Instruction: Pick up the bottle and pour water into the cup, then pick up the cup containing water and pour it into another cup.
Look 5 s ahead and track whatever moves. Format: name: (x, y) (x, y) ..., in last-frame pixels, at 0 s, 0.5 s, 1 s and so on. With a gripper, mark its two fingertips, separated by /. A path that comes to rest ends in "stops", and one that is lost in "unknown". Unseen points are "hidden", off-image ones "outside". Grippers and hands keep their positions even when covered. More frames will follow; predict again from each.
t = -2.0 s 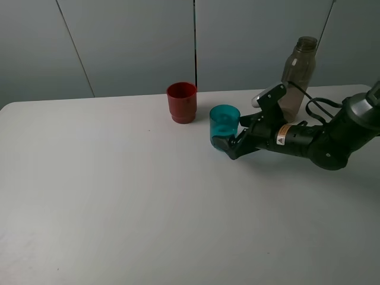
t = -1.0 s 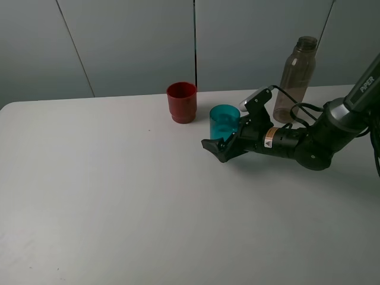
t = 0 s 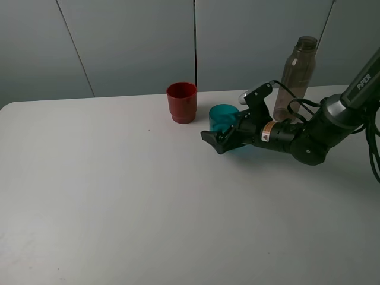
translucent teal cup: (224, 126) (224, 125) (224, 121) (225, 105) (225, 79) (224, 59) (217, 50) (209, 52) (204, 53) (200, 53) (198, 52)
black robot gripper: (201, 134)/(216, 116) (204, 133)/(216, 118) (206, 128)/(216, 115) (206, 112)/(217, 99) (207, 87)/(218, 75) (206, 67)/(217, 56) (199, 64)/(209, 53) (191, 68)/(202, 57) (189, 72)/(199, 60) (188, 77)/(197, 64) (190, 80)/(197, 65)

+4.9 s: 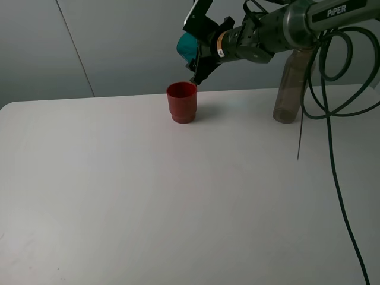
translucent teal cup: (198, 52) (196, 48) (196, 48) (197, 48) (198, 48) (201, 48) (203, 48) stops
black robot gripper: (191, 80)/(197, 66) (189, 76)/(196, 62) (188, 76)/(196, 62) (193, 79)/(199, 64) (197, 81)/(202, 65) (201, 82)/(205, 66) (205, 82)/(208, 67) (208, 83)/(211, 67) (212, 83)/(214, 67) (216, 83)/(218, 67) (217, 82)/(219, 67)

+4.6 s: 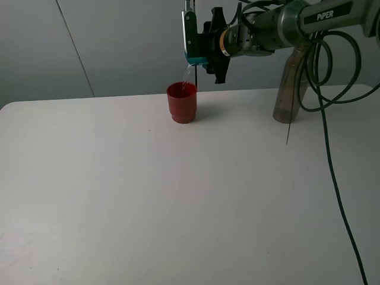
translucent teal cup: (207, 48) (205, 48) (204, 48) (203, 48) (202, 48) (201, 48) (201, 48) (200, 48) (199, 48) (200, 45) (205, 38)
black robot gripper: (216, 83)/(218, 67) (218, 82)/(219, 67) (219, 82)/(220, 66) (220, 81)/(221, 66) (222, 81)/(222, 65) (221, 81)/(221, 65) (223, 80)/(223, 65) (222, 80)/(222, 65) (220, 81)/(220, 65) (214, 76)/(216, 61) (203, 66)/(209, 52)

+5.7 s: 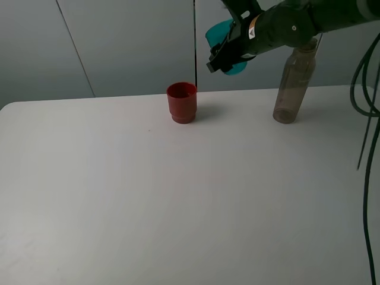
translucent teal cup: (227, 47) (245, 94) (262, 104) (256, 115) (252, 121) (250, 127) stops
black robot gripper: (207, 65)/(218, 52) (225, 105)/(235, 90) (240, 114)/(253, 100) (234, 121)/(248, 108) (231, 127)/(246, 113) (230, 131)/(244, 118) (226, 136)/(244, 118) (229, 136)/(246, 115) (254, 126)/(266, 107) outside outside

